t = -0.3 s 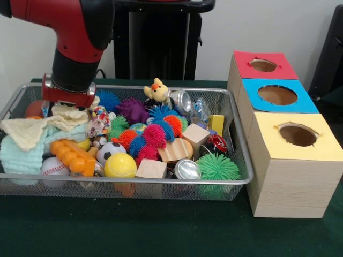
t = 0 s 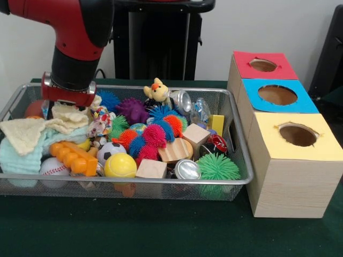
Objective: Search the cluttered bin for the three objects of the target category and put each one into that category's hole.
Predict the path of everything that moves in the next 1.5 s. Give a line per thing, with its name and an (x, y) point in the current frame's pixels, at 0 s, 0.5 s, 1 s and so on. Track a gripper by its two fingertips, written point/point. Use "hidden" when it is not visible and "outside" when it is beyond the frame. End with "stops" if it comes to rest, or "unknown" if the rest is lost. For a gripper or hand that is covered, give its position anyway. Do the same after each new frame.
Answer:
pale yellow cloth: (47, 124) (43, 129) (39, 131) (39, 131)
gripper: (68, 126)/(49, 123) (60, 121)/(40, 118) (48, 115)/(26, 110) (48, 114)/(26, 110)

